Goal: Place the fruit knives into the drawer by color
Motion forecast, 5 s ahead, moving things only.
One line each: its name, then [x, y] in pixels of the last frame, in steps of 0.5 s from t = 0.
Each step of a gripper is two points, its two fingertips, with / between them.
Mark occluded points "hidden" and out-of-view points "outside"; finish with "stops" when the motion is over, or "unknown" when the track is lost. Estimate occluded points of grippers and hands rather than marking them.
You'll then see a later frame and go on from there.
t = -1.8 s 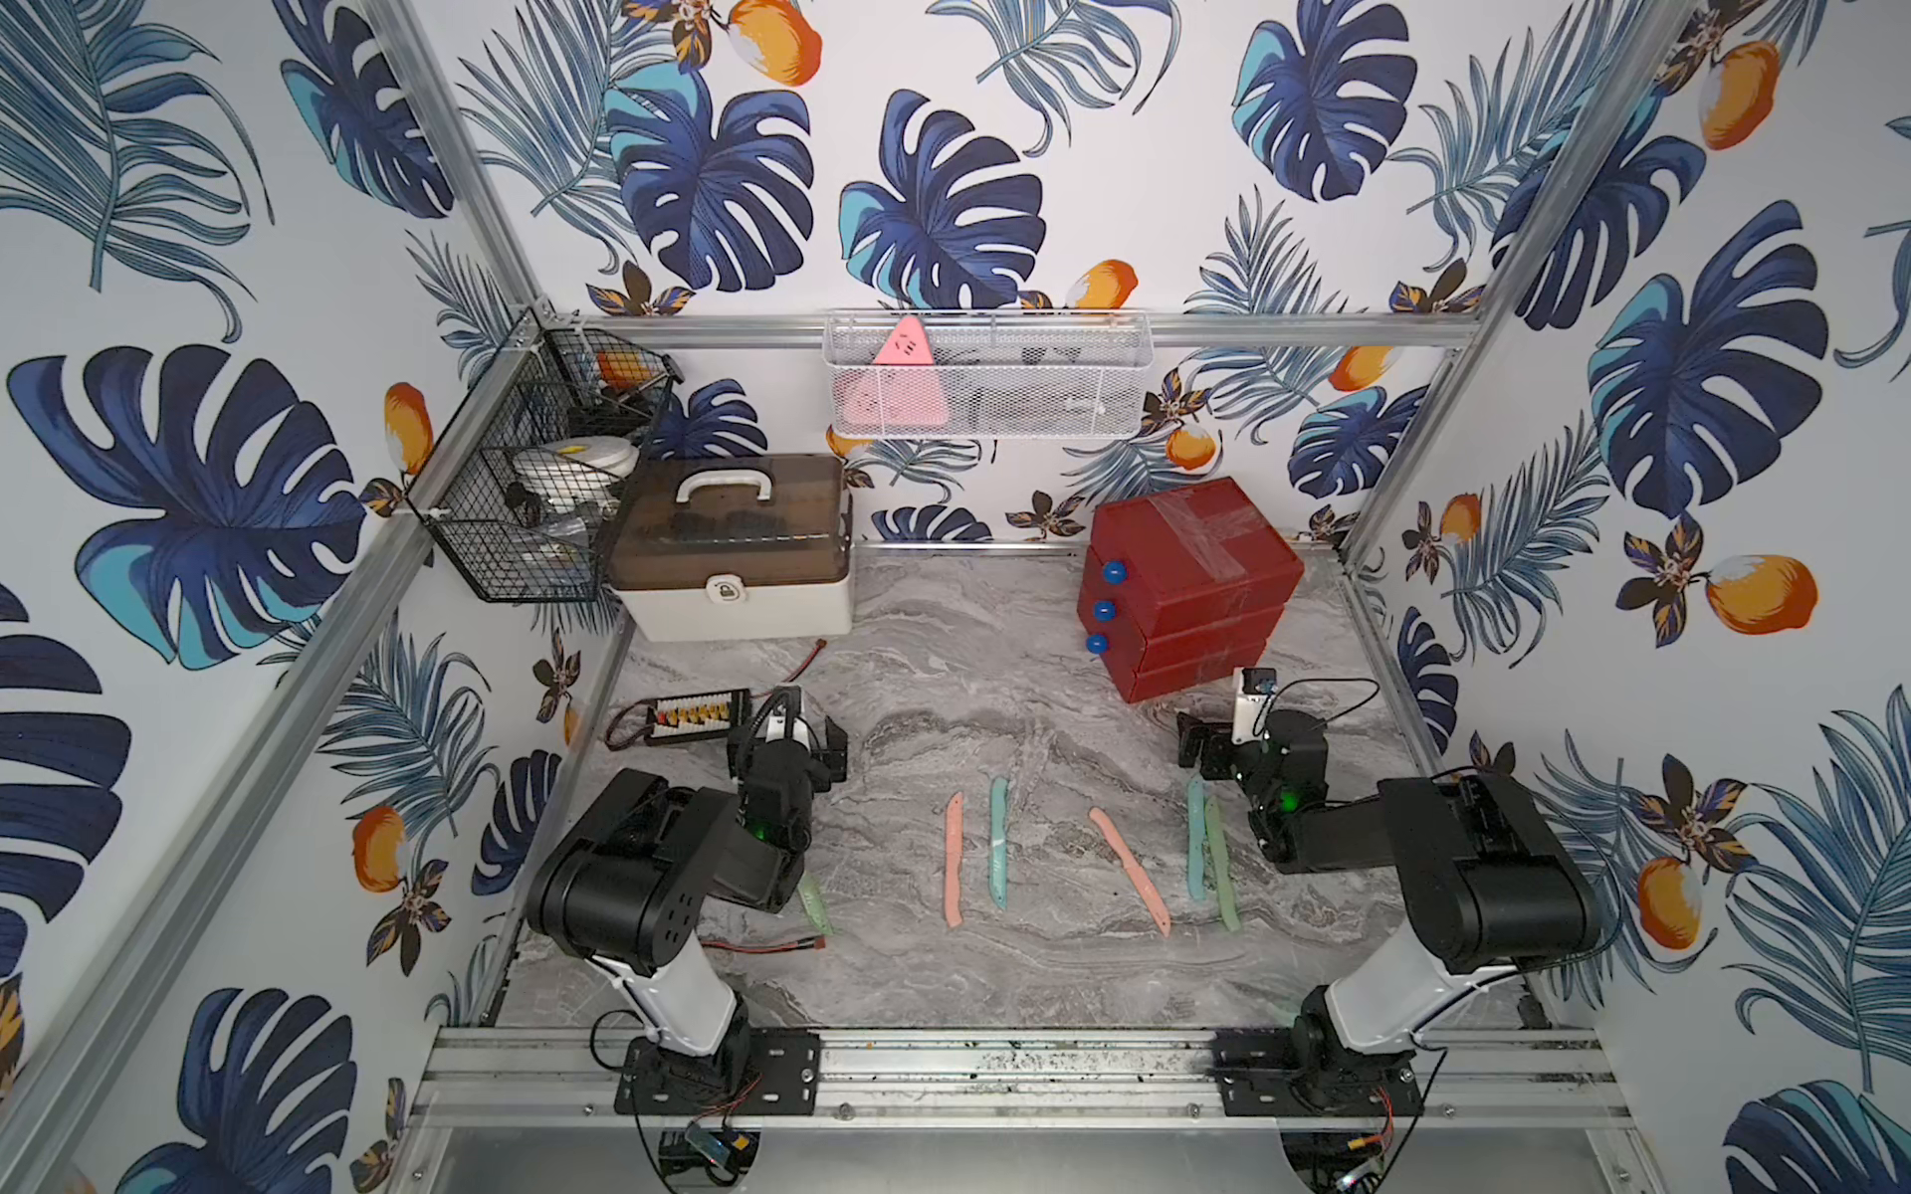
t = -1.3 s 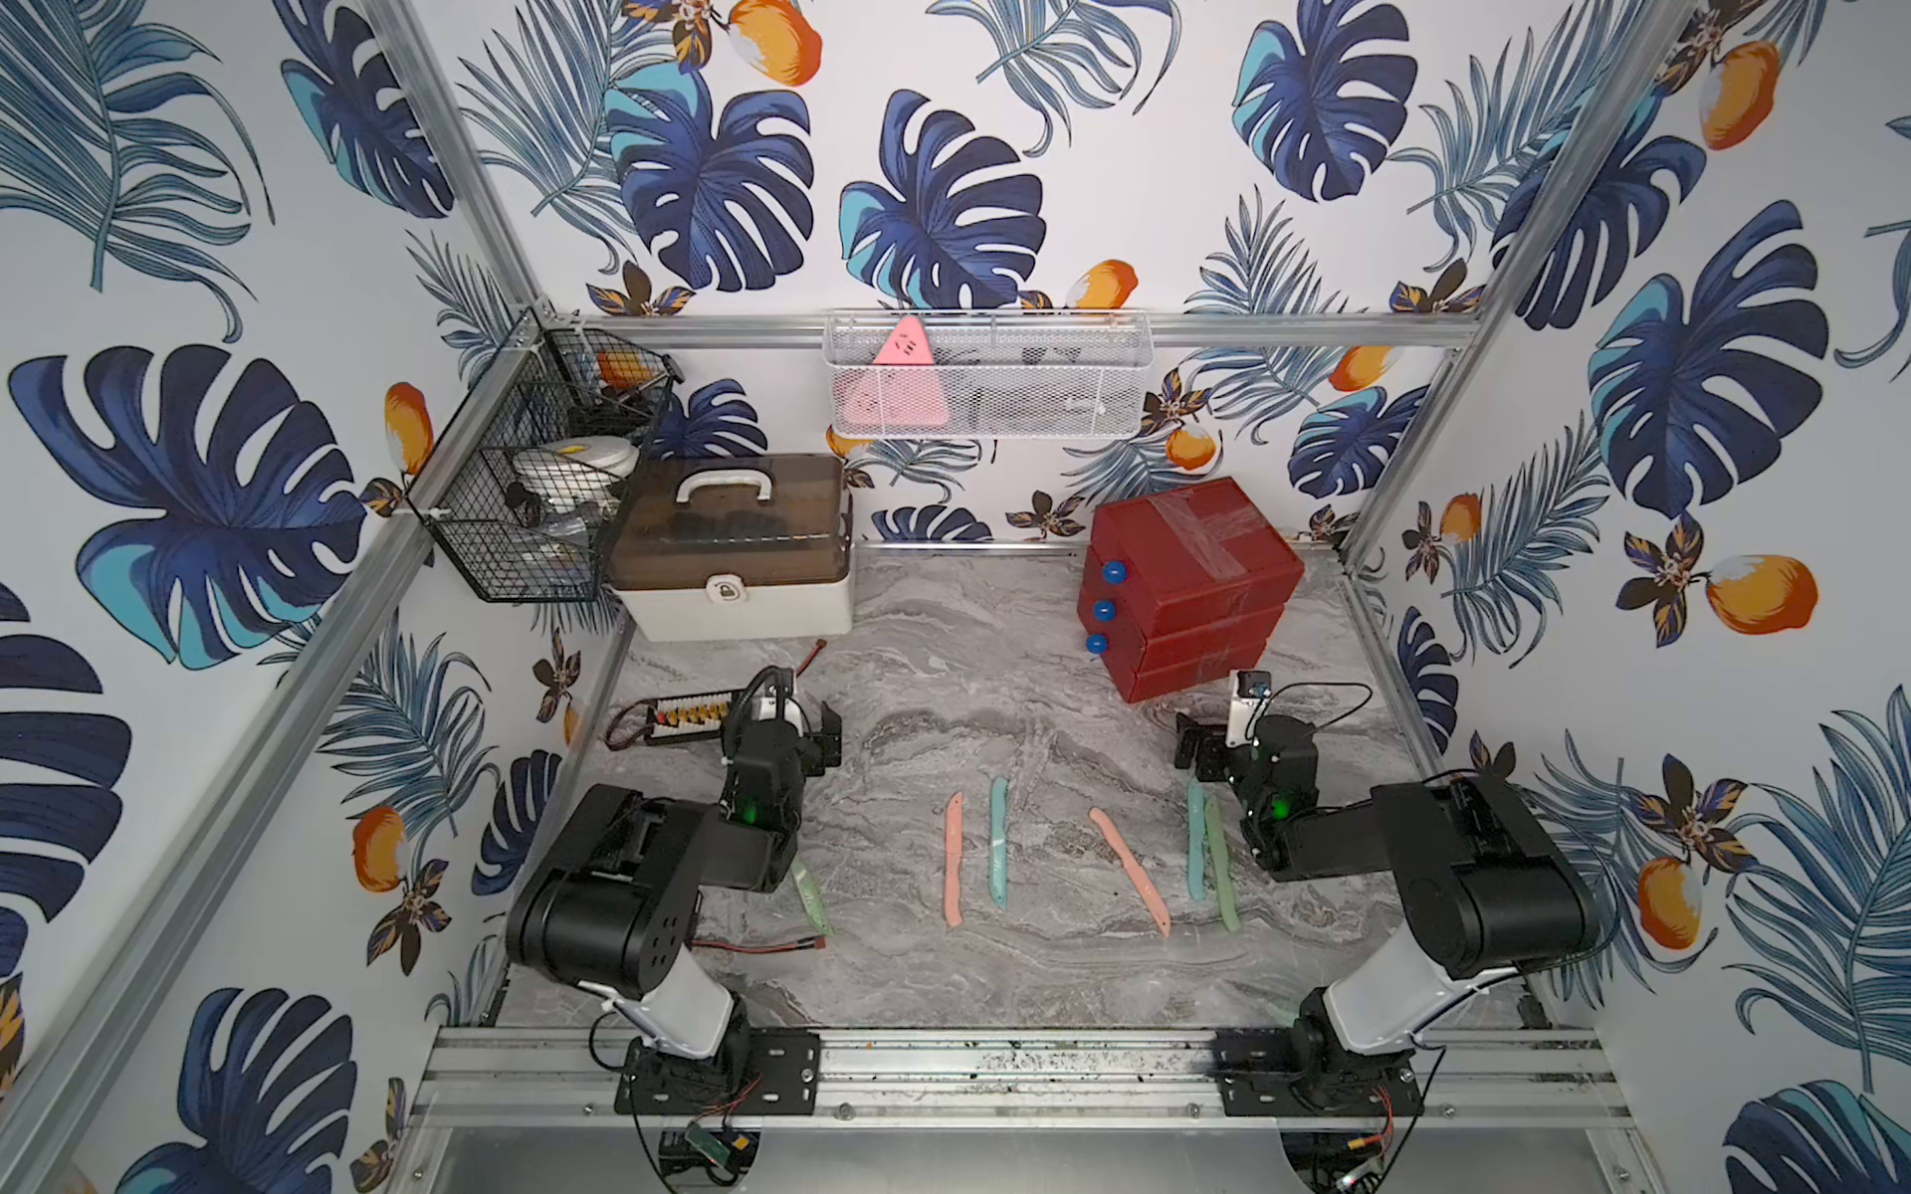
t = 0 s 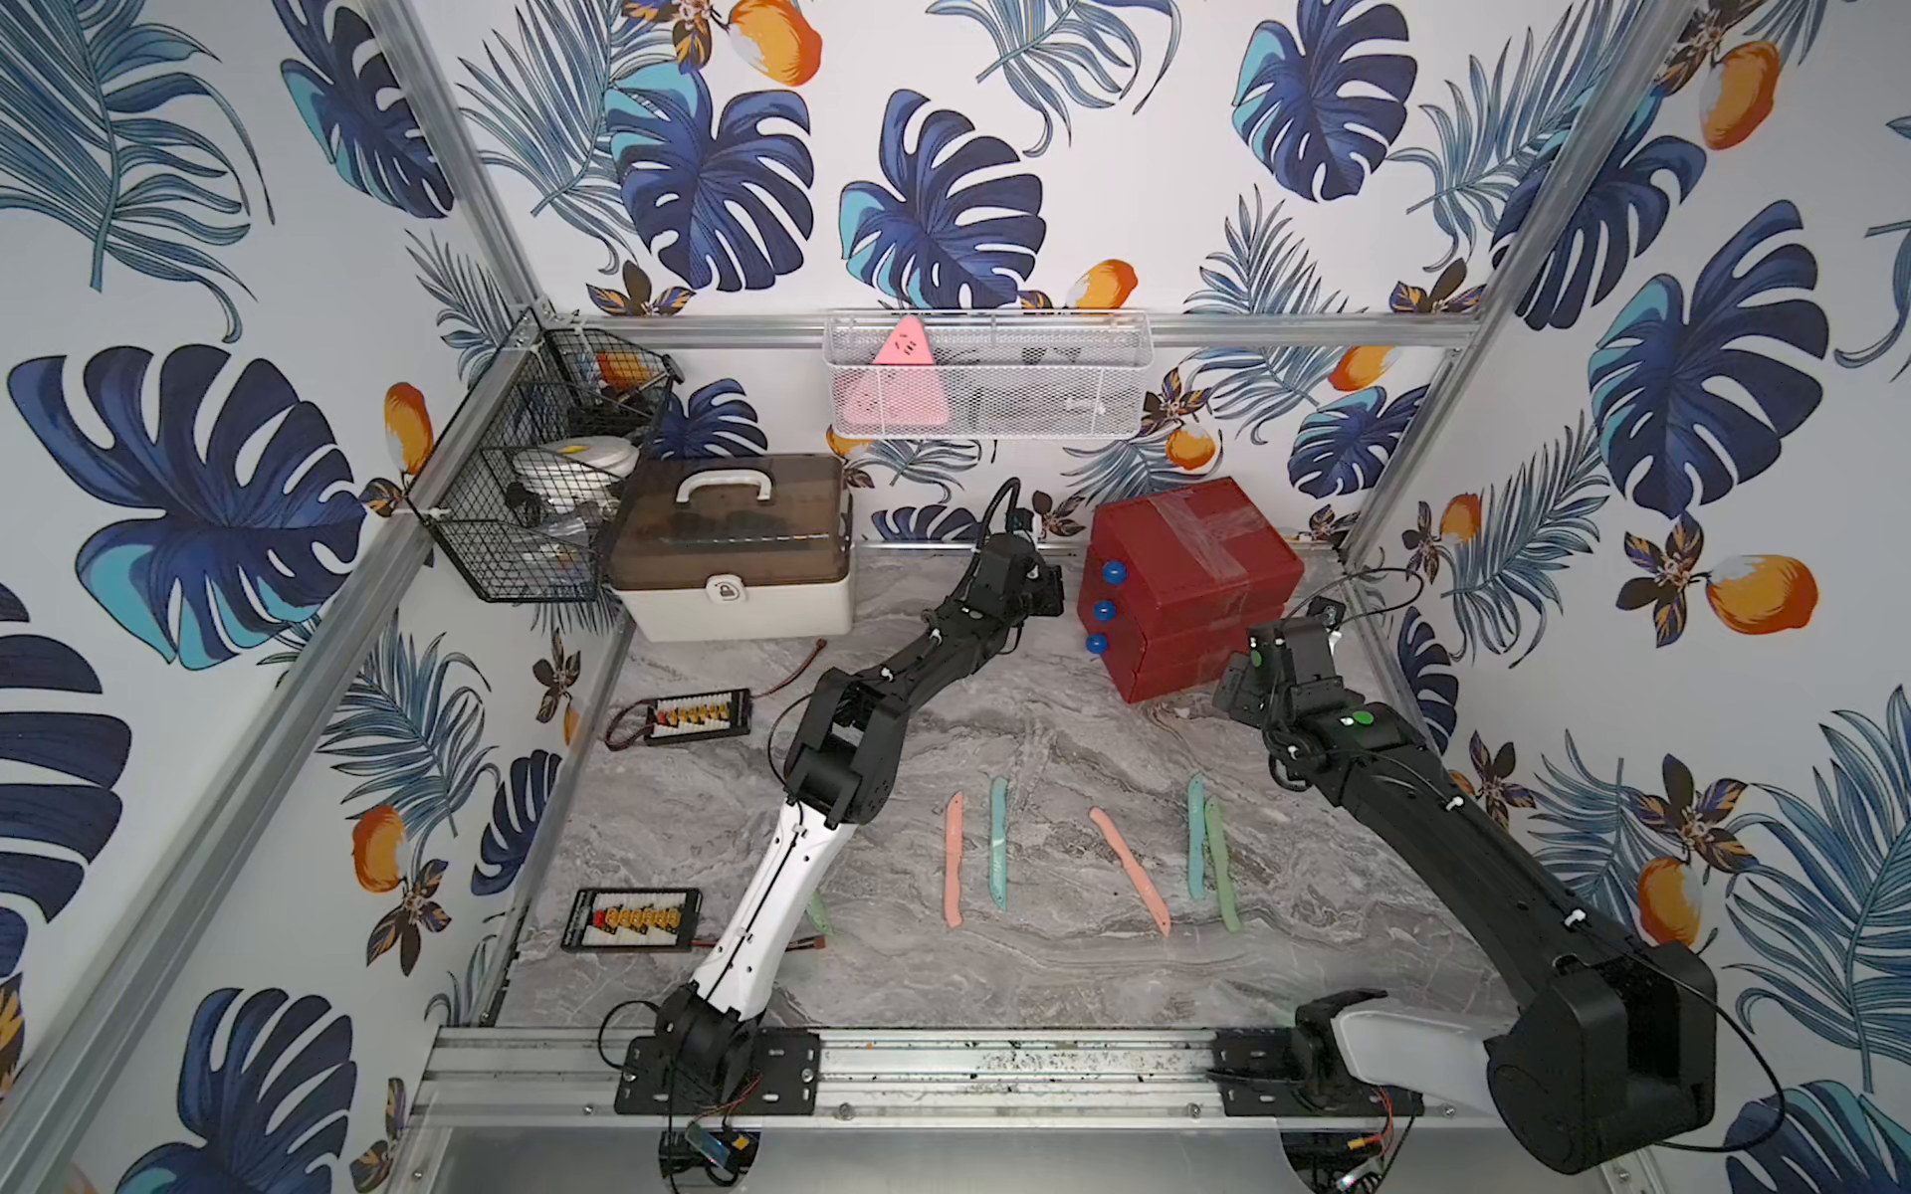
red drawer cabinet: [1188, 588] [1188, 588] [1188, 588] [1194, 588] [1194, 588] [1194, 588] [1206, 590] [1218, 594] [1233, 599] [1254, 609] [1254, 609]
red drawer with blue knob: [1191, 561] [1191, 561] [1191, 561] [1197, 561] [1197, 561] [1197, 561] [1209, 564] [1221, 567] [1236, 573] [1260, 582] [1260, 582]
robot's left gripper: [1054, 569]/[1057, 569] [1056, 548]/[1058, 547] [1078, 554]/[1080, 554] [1092, 564]/[1093, 565] [1112, 601]/[1112, 601] [1069, 539]/[1070, 539] [1097, 560]/[1098, 560] [1084, 530]/[1086, 530] [1128, 570]/[1129, 570] [1156, 595]/[1157, 596] [1086, 583]/[1119, 584]
robot's right gripper: [1243, 673]/[1322, 701] [1236, 693]/[1315, 723] [1235, 698]/[1314, 729] [1266, 704]/[1345, 743] [1304, 709]/[1377, 761] [1295, 727]/[1364, 781] [1272, 719]/[1341, 770] [1267, 708]/[1336, 757] [1265, 718]/[1333, 767] [1319, 707]/[1385, 762] [1394, 671]/[1396, 673]

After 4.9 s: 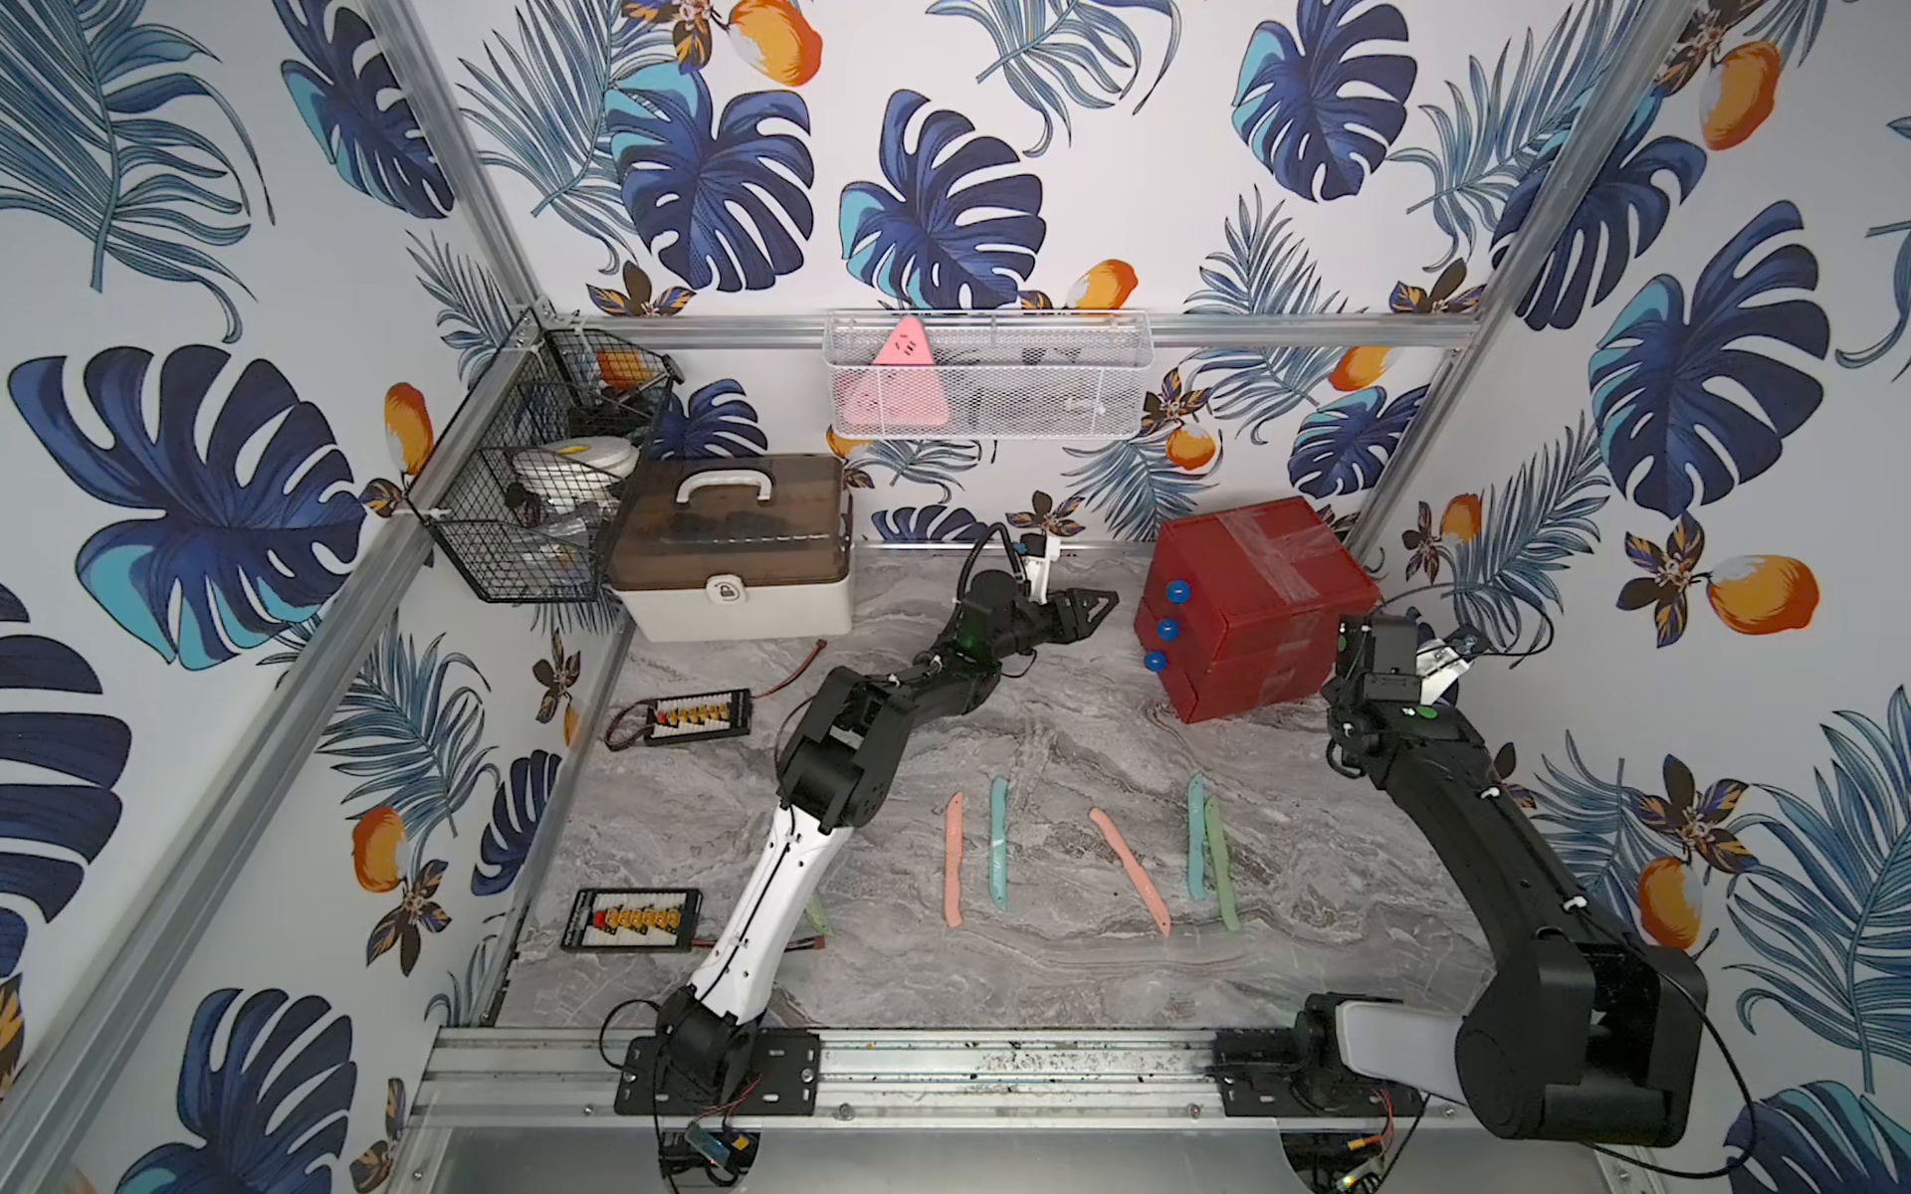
red drawer cabinet: [1254, 609] [1254, 609] [1254, 609] [1254, 609] [1254, 609] [1255, 609] [1257, 609] [1257, 609] [1251, 610] [1247, 622] [1252, 653]
red drawer with blue knob: [1260, 582] [1260, 582] [1260, 582] [1260, 582] [1260, 582] [1262, 582] [1266, 582] [1266, 582] [1260, 583] [1256, 596] [1261, 626]
robot's left gripper: [1099, 595]/[1120, 595] [1066, 602]/[1108, 598] [1059, 628]/[1101, 623] [1046, 651]/[1087, 645] [1023, 654]/[1059, 643] [1012, 647]/[1047, 634] [1009, 666]/[1043, 651] [1007, 670]/[1041, 655] [997, 672]/[1029, 653] [1001, 667]/[1032, 650] [1005, 656]/[1035, 639]
robot's right gripper: [1391, 697]/[1393, 699] [1299, 537]/[1337, 568] [1145, 538]/[1194, 546] [1143, 579]/[1196, 572] [1158, 590]/[1193, 583] [1186, 585]/[1199, 584] [1181, 549]/[1225, 546] [1184, 561]/[1219, 560] [1187, 558]/[1198, 558] [1188, 561]/[1193, 561] [1196, 601]/[1201, 600]

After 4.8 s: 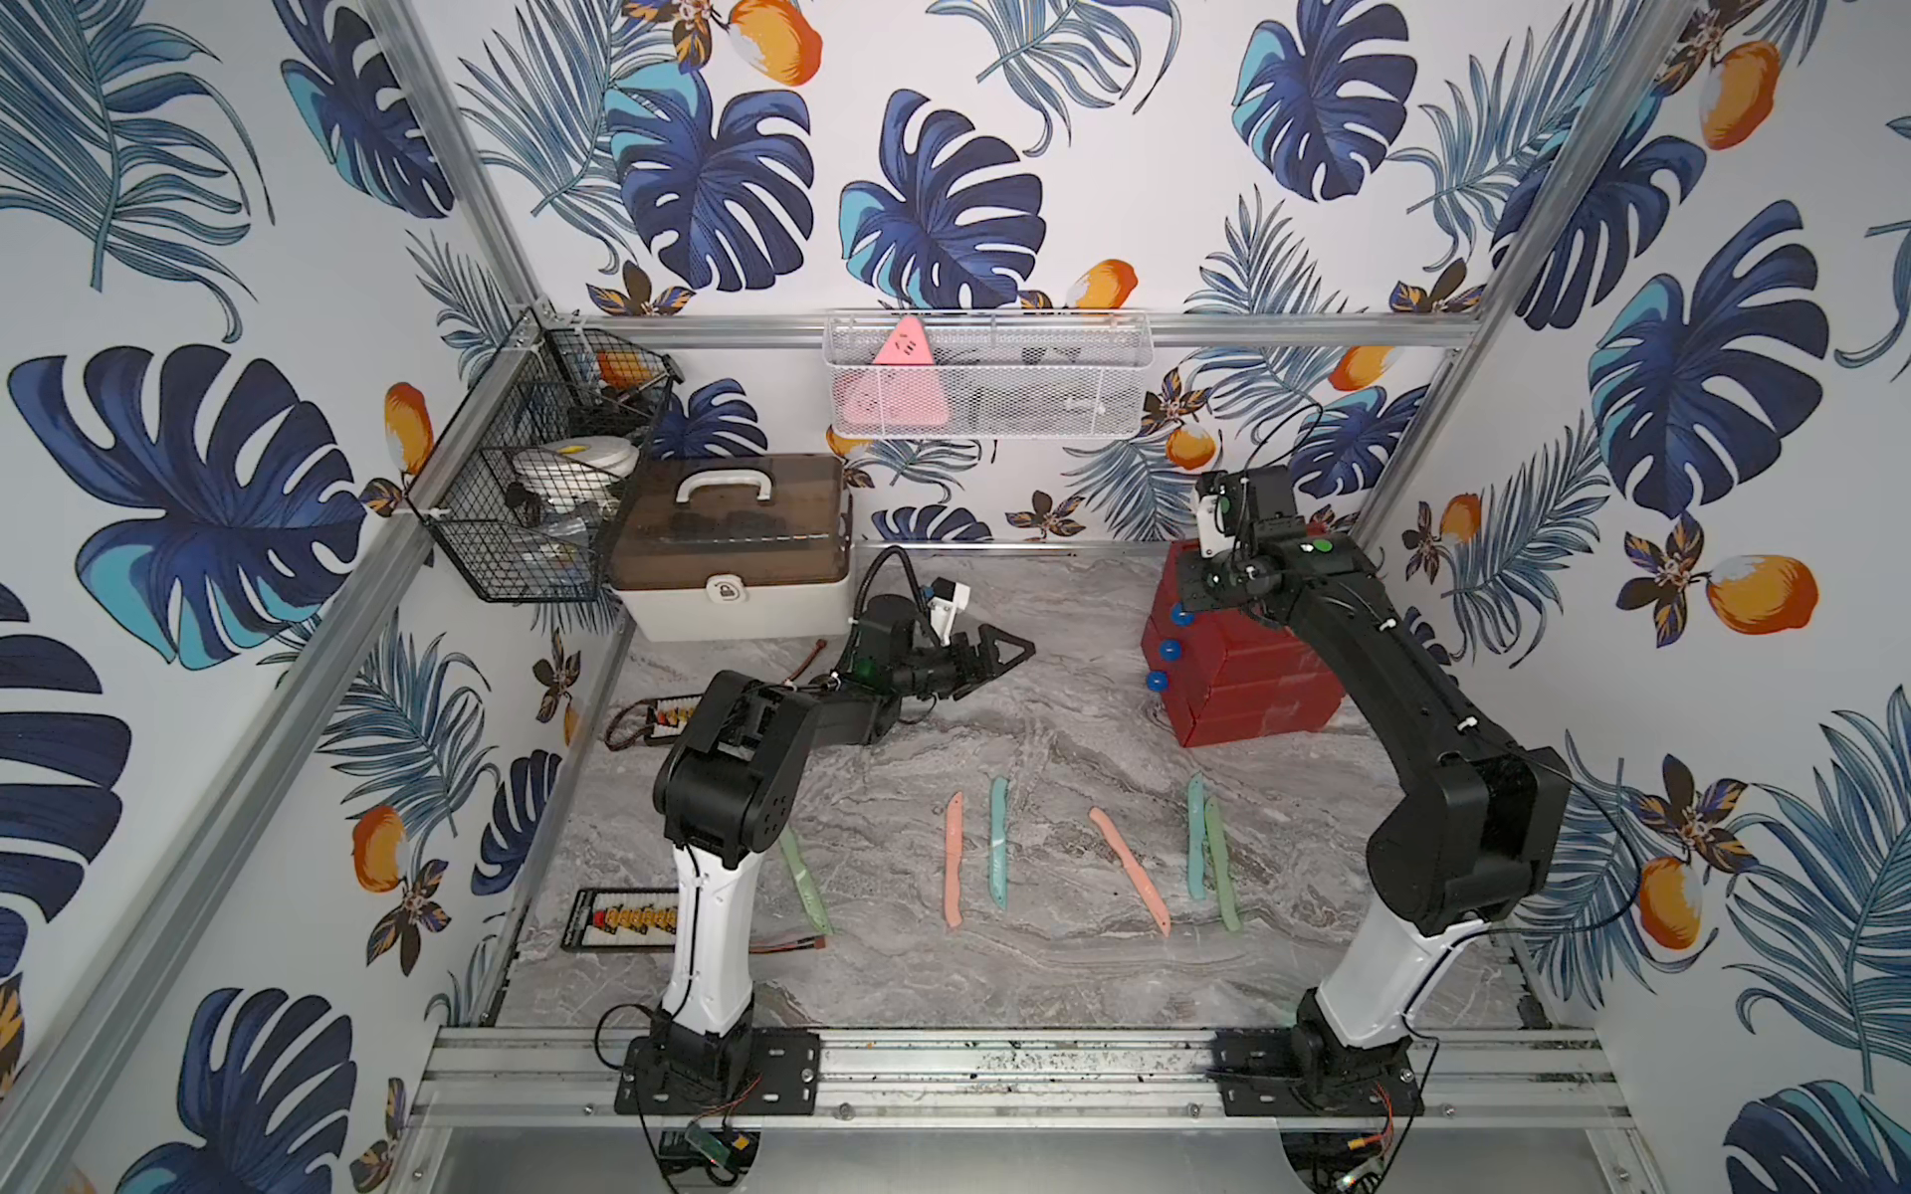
red drawer cabinet: [1254, 636] [1248, 678] [1256, 676] [1260, 675] [1260, 675] [1260, 676] [1244, 669] [1218, 655] [1192, 641] [1186, 639] [1138, 627]
red drawer with blue knob: [1263, 609] [1257, 651] [1265, 647] [1269, 645] [1269, 645] [1267, 647] [1250, 640] [1222, 627] [1195, 614] [1189, 612] [1140, 602]
robot's left gripper: [1003, 664]/[1033, 647] [1019, 633]/[1046, 616] [1113, 591]/[1142, 577] [1141, 580]/[1167, 572] [1141, 595]/[1165, 585] [1157, 624]/[1174, 614] [1149, 633]/[1163, 621] [1111, 630]/[1123, 616] [1099, 650]/[1106, 636] [1051, 638]/[1058, 624] [1059, 644]/[1062, 639]
robot's right gripper: [1194, 579]/[1199, 578] [1171, 628]/[1208, 623] [1314, 600]/[1331, 603] [1380, 796]/[1385, 799] [1373, 811]/[1375, 813] [1347, 766]/[1349, 768] [1332, 752]/[1334, 754] [1274, 716]/[1275, 717] [1284, 673]/[1286, 675] [1267, 672]/[1268, 674] [1204, 636]/[1204, 638]

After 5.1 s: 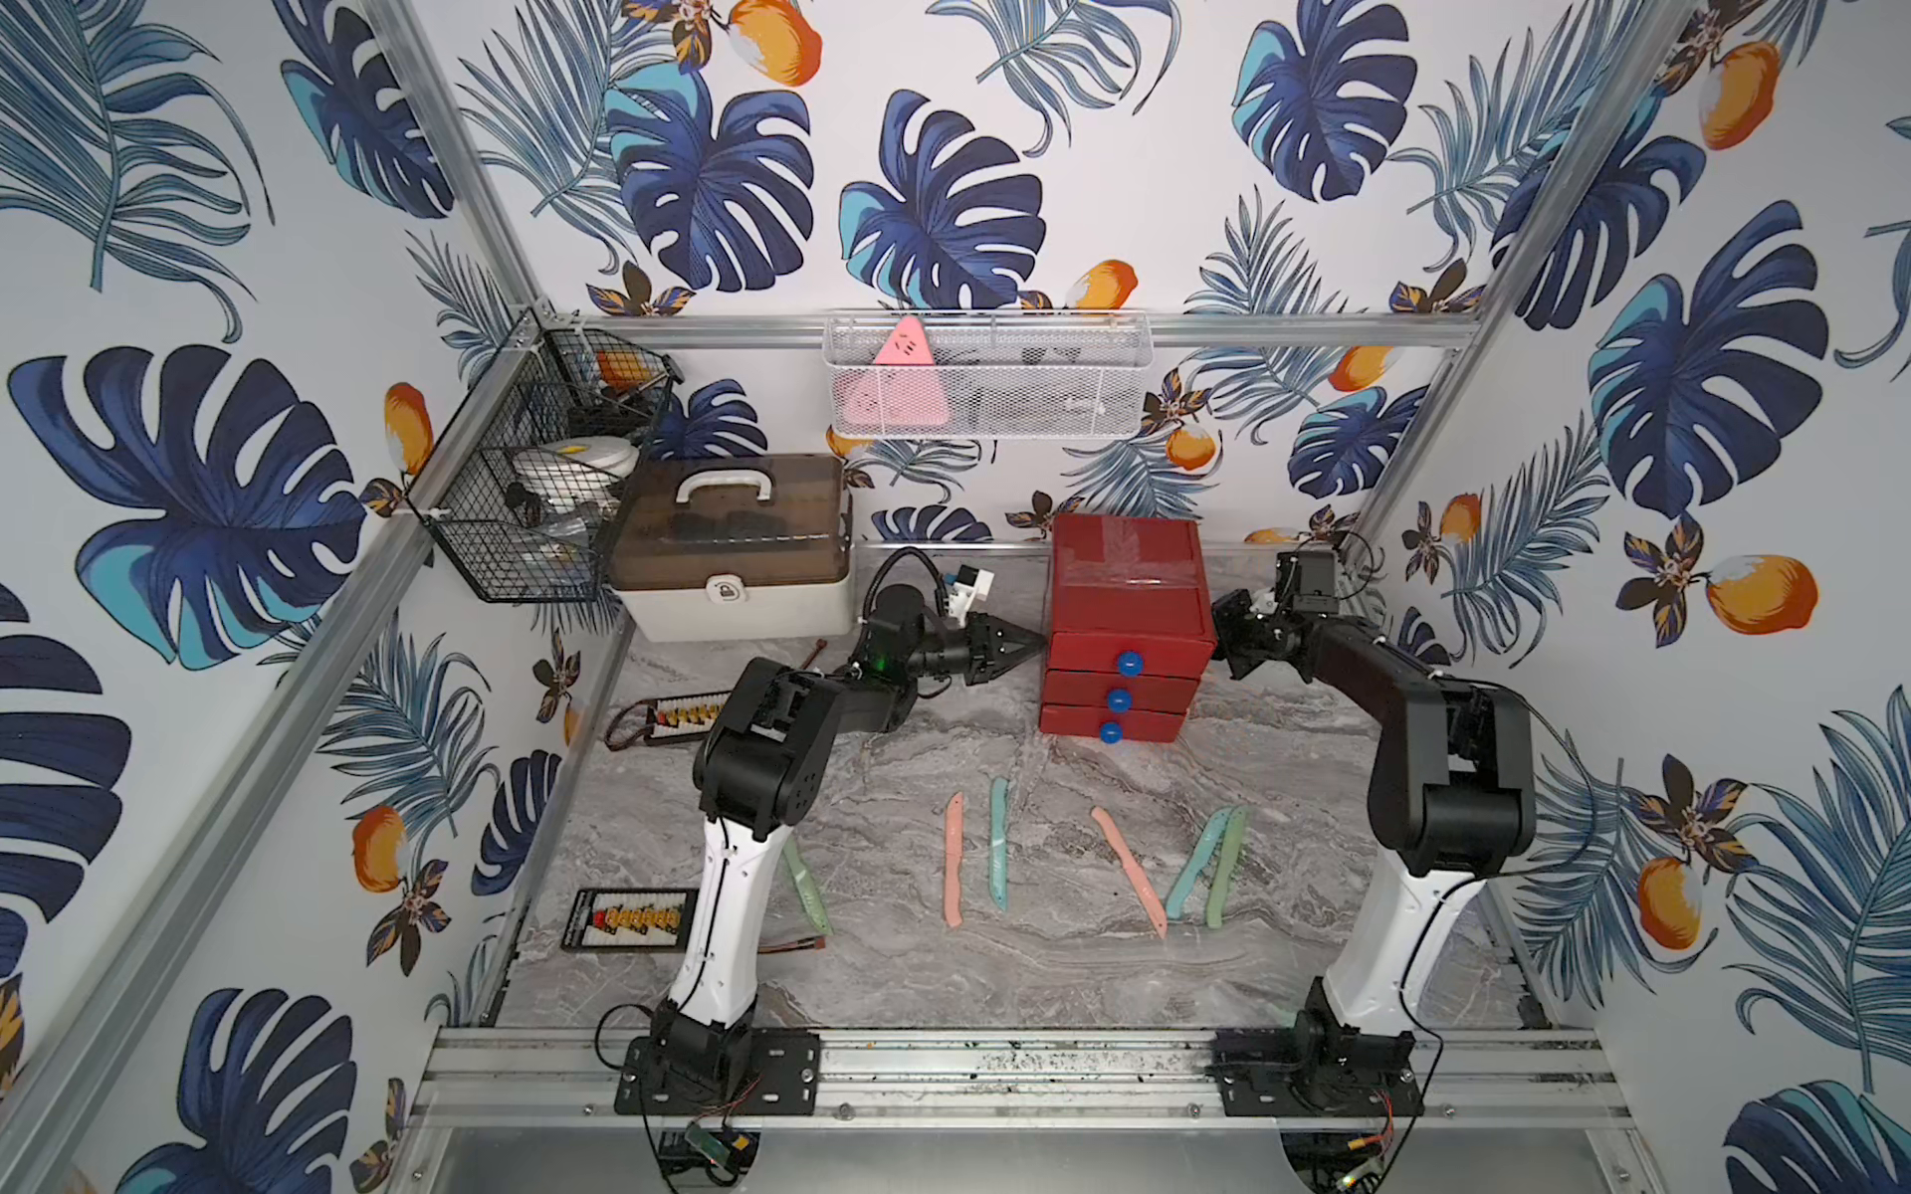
red drawer cabinet: [1126, 624] [1026, 621] [971, 628] [952, 630] stops
red drawer with blue knob: [1129, 600] [1028, 596] [971, 601] [952, 603] [952, 603] [952, 603] [953, 603] [956, 598] [965, 619] [974, 641] [976, 645]
robot's left gripper: [1044, 644]/[1046, 639] [922, 646]/[923, 642] [879, 661]/[880, 658] [830, 659]/[846, 650] [903, 610]/[963, 601] [946, 583]/[1004, 567] [939, 590]/[989, 574] [942, 584]/[991, 572] [948, 578]/[996, 566] [951, 574]/[998, 562] [944, 557]/[1000, 539]
robot's right gripper: [1182, 629]/[1183, 631] [1052, 626]/[1052, 628] [1023, 623]/[1024, 625] [1111, 612]/[1122, 635] [1036, 638]/[1054, 684] [998, 650]/[1010, 688] [982, 649]/[988, 674] [986, 654]/[989, 669] [998, 705]/[1002, 721] [1002, 693]/[1013, 733] [1045, 686]/[1073, 724]

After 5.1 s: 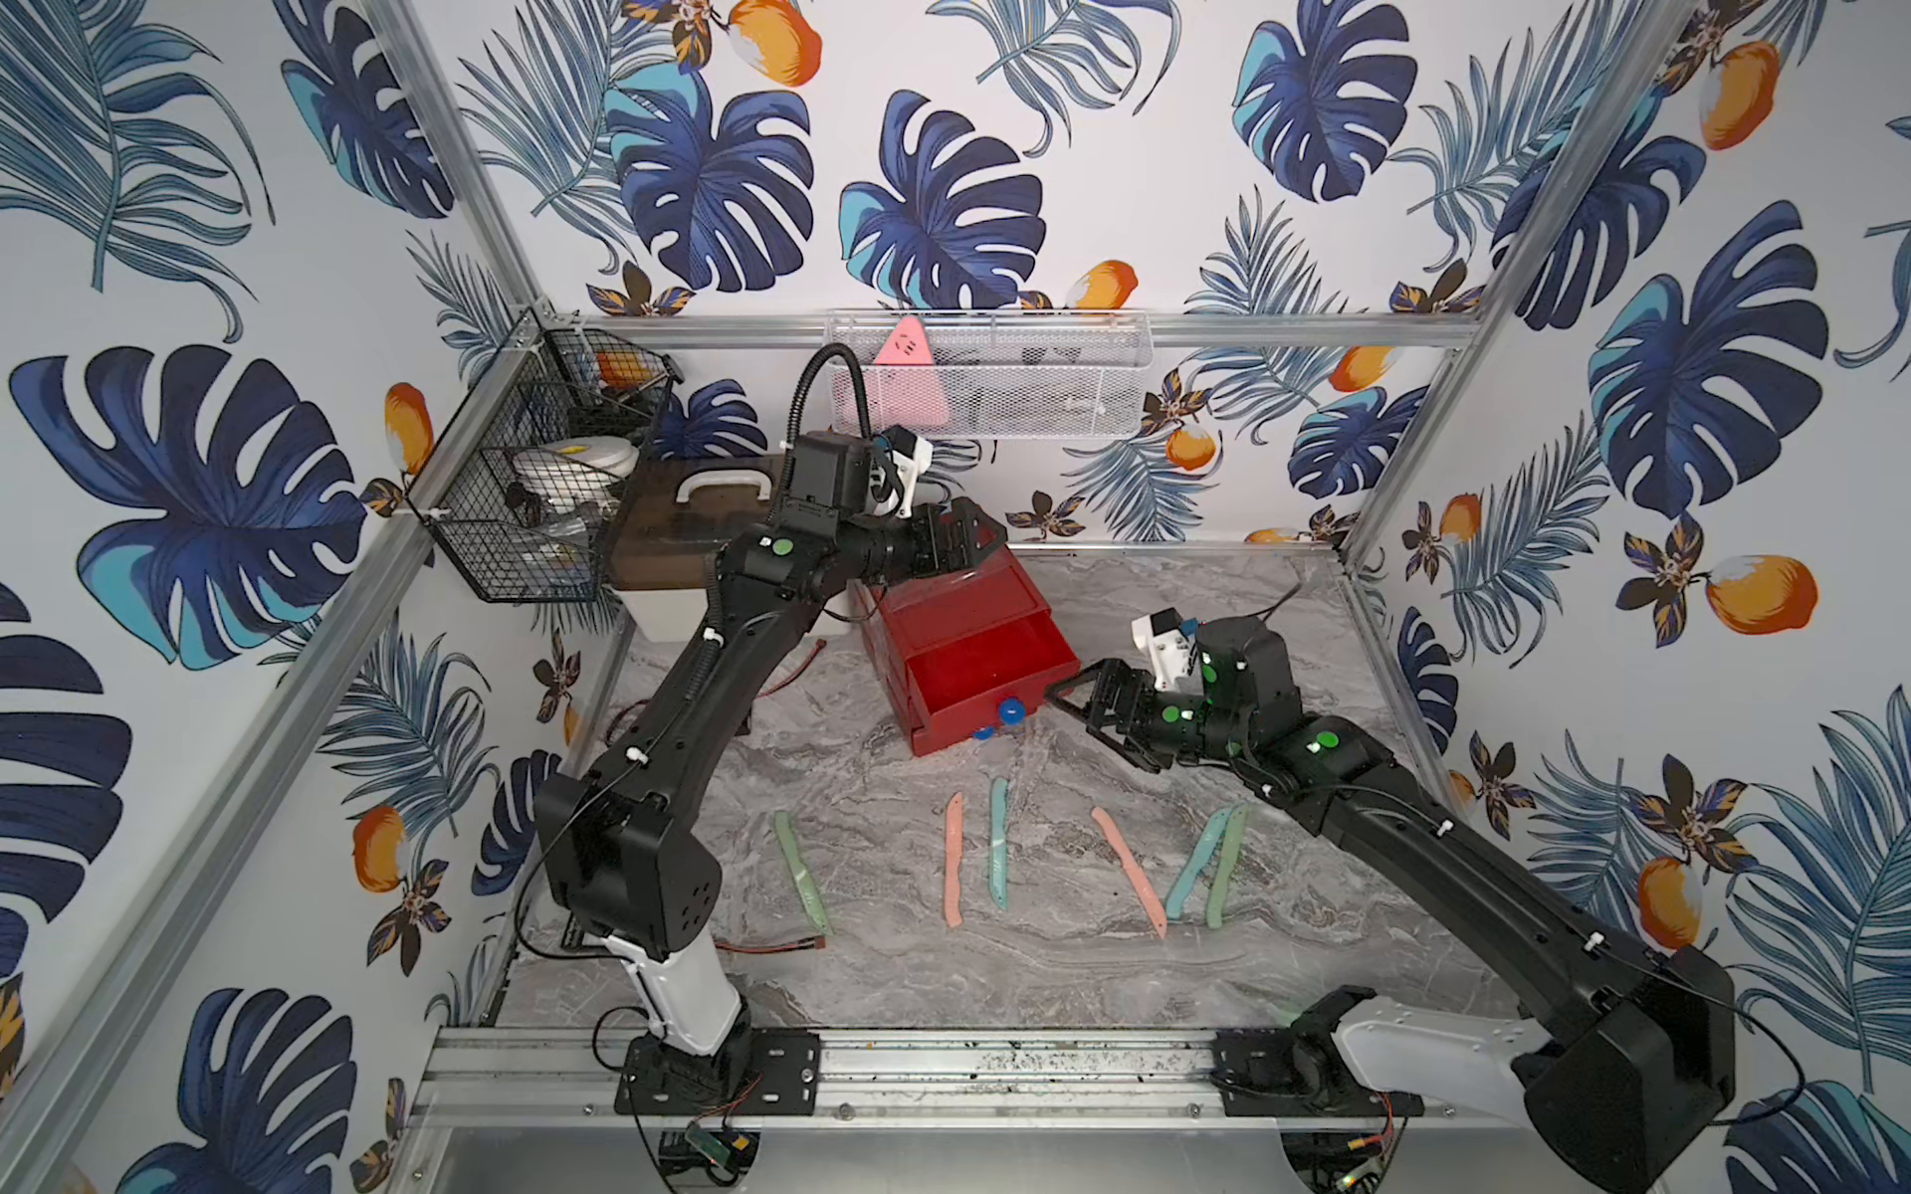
pink fruit knife: [1132, 869] [1132, 869] [1132, 869] [1131, 869] [1128, 868] [1144, 856] [1163, 826] [1147, 770] [1049, 691] [991, 666] [976, 676]
robot's left gripper: [947, 547]/[1006, 533] [953, 716]/[1031, 721] [964, 848]/[1045, 865] [965, 848]/[1045, 864] [965, 849]/[1044, 865] [965, 847]/[1045, 866] [974, 787]/[1054, 804] [983, 646]/[1067, 659] [922, 586]/[1007, 601] [898, 602]/[981, 614] [901, 621]/[981, 633]
robot's right gripper: [1047, 692]/[1086, 725] [1102, 816]/[1168, 812] [1106, 859]/[1154, 845] [1106, 861]/[1138, 853] [1122, 858]/[1128, 857] [1141, 836]/[1153, 837] [1158, 799]/[1170, 802] [1165, 736]/[1176, 743] [1042, 650]/[1047, 663] [997, 645]/[1000, 658] [991, 623]/[999, 652]

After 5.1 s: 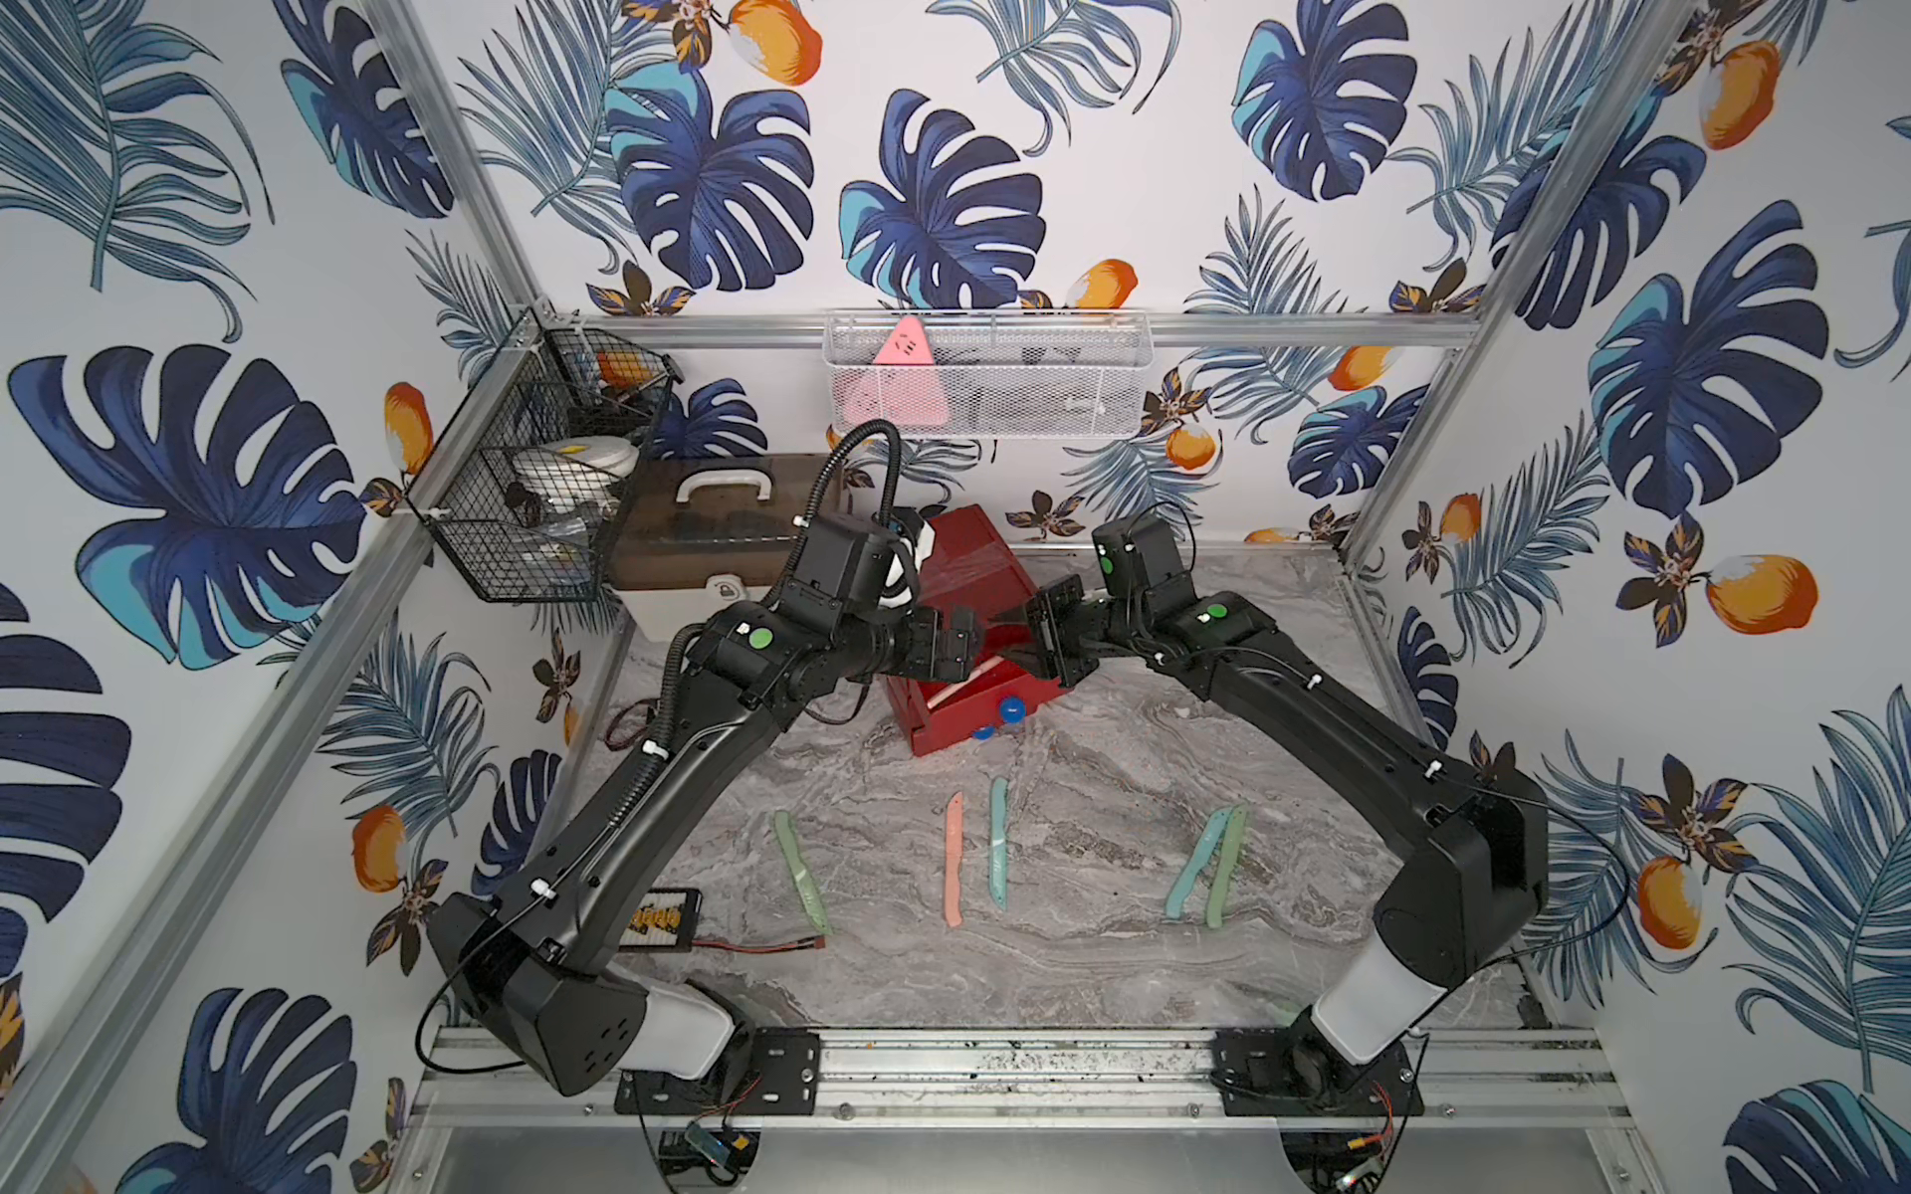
pink fruit knife: [952, 857] hidden hidden hidden [952, 857] [944, 857] [941, 857] [938, 873] [941, 891] [969, 897] [988, 890]
robot's left gripper: [902, 624]/[982, 635] [887, 686]/[965, 695] [906, 861]/[985, 892] [922, 873]/[979, 885] [923, 874]/[970, 880] [927, 876]/[951, 880] [933, 878]/[945, 880] [927, 903]/[939, 905] [937, 901]/[950, 904] [964, 906]/[976, 909] [982, 892]/[996, 895]
robot's right gripper: [990, 619]/[998, 651] [1024, 595]/[1038, 634] [1081, 737]/[1118, 770] [1096, 811]/[1144, 842] [1097, 809]/[1146, 839] [1103, 810]/[1152, 839] [1103, 815]/[1153, 844] [1108, 831]/[1157, 864] [1087, 861]/[1123, 908] [1006, 844]/[1038, 877] [989, 848]/[990, 850]

